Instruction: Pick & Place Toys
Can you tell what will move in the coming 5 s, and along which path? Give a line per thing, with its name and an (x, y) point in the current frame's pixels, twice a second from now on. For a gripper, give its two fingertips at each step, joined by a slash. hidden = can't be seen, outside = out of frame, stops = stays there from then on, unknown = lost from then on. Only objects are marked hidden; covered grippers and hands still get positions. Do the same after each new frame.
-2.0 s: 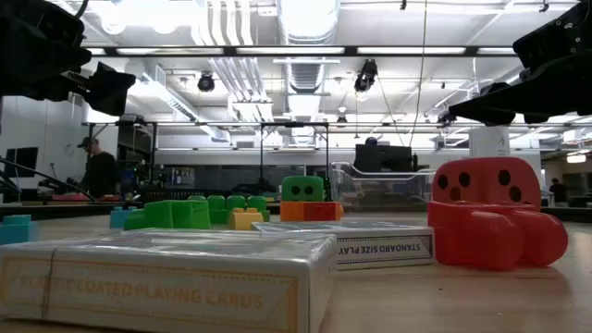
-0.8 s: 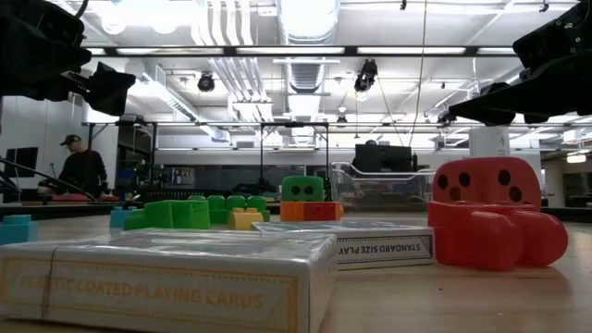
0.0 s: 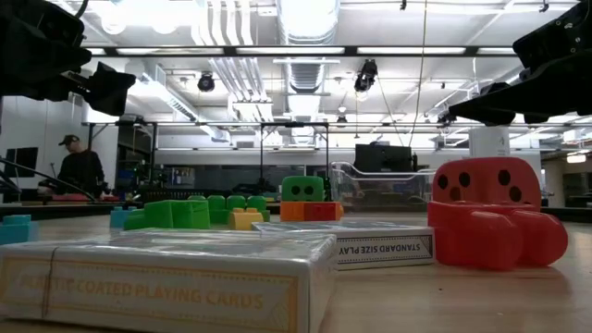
robot's left gripper: (132, 82)/(89, 61) (132, 82)/(89, 61) (133, 81)/(90, 61) (143, 76)/(108, 56) (145, 74)/(113, 55) (145, 74)/(113, 55) (145, 78)/(113, 59) (144, 85)/(112, 66) (147, 49)/(116, 26) (148, 81)/(117, 61) (148, 82)/(117, 61)
robot's right gripper: (478, 105)/(451, 113) (478, 105)/(451, 113) (478, 105)/(451, 113) (478, 105)/(451, 113) (476, 95)/(450, 106) (474, 80)/(449, 105) (458, 111)/(443, 130) (449, 93)/(432, 116) (447, 86)/(430, 110) stops

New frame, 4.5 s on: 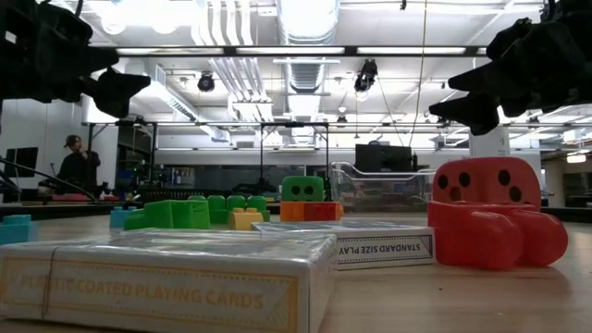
red foam die: (487, 197) (487, 197) (487, 197) (487, 197) (487, 197) (487, 197) (487, 197) (487, 197) (487, 196) (502, 192) (493, 195)
robot's right gripper: (447, 86)/(430, 110) (447, 86)/(429, 113) (447, 84)/(428, 111) (447, 84)/(428, 111) (443, 78)/(421, 114) (462, 107)/(440, 133) (493, 169)/(461, 178) (496, 195)/(462, 198) (494, 197)/(469, 197) (456, 122)/(445, 130) (488, 127)/(482, 132)

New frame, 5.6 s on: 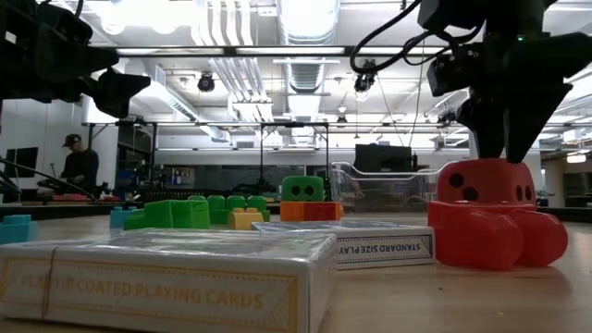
red foam die: (487, 197) (477, 198) (475, 198) (470, 198) (462, 198) (462, 198) (462, 198) (462, 198) (457, 194) stops
robot's right gripper: (519, 187)/(493, 189) (489, 199)/(476, 190) (492, 197)/(484, 193) (462, 162)/(462, 162) (456, 154)/(456, 154) (443, 94)/(439, 98) (456, 128)/(437, 123) (483, 157)/(452, 151) (471, 194)/(445, 179) (467, 212)/(446, 197) (464, 212)/(446, 198)

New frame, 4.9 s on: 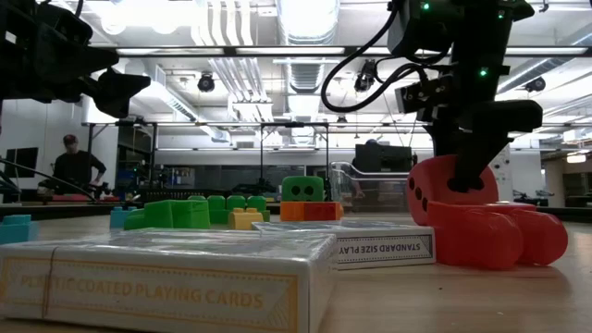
red foam die: (453, 194) (453, 194) (445, 193) (449, 184) (439, 174) (416, 135) (391, 90) (382, 93) stops
robot's right gripper: (464, 212)/(446, 198) (463, 211)/(447, 198) (453, 200)/(439, 189) (456, 177)/(452, 177) (455, 158)/(451, 162) (427, 120)/(423, 126) (408, 80)/(405, 86) (397, 84)/(396, 89) stops

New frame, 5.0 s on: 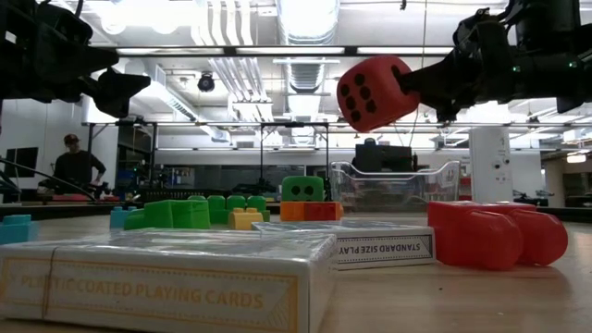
red foam die: (378, 93) (370, 73) (338, 90) (286, 76) (231, 66) (221, 59) (202, 27) (144, 10) (43, 24) hidden hidden
robot's left gripper: (148, 82)/(117, 61) (148, 82)/(117, 61) (148, 82)/(117, 61) (148, 81)/(118, 61) (155, 87)/(134, 68) (156, 92)/(136, 76) (157, 86)/(141, 69) (155, 69)/(138, 49) (156, 76)/(143, 58) stops
robot's right gripper: (394, 84)/(393, 89) (386, 65)/(384, 72) (356, 83)/(355, 88) (304, 63)/(303, 70) (248, 58)/(248, 65) (243, 60)/(244, 67) (232, 5)/(229, 16) outside outside outside outside

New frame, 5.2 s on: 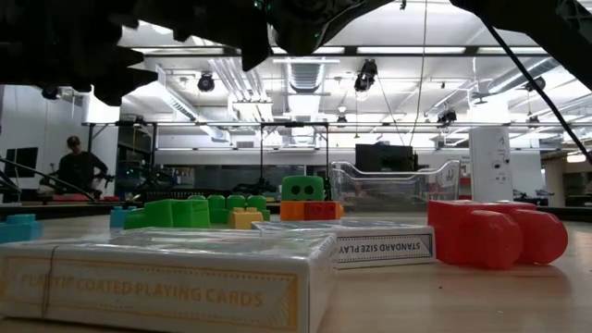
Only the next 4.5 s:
robot's left gripper: (156, 77)/(143, 60) (157, 84)/(144, 67) (162, 95)/(150, 78) (187, 103)/(182, 89) (277, 96)/(280, 87) (295, 154)/(299, 163) (297, 164)/(299, 183) (294, 178)/(295, 197) (294, 182)/(295, 192) (294, 186)/(293, 194)
robot's right gripper: outside outside outside/(220, 2) (349, 19)/(338, 43) (380, 35)/(364, 58) (381, 44)/(364, 67) (381, 53)/(364, 75) stops

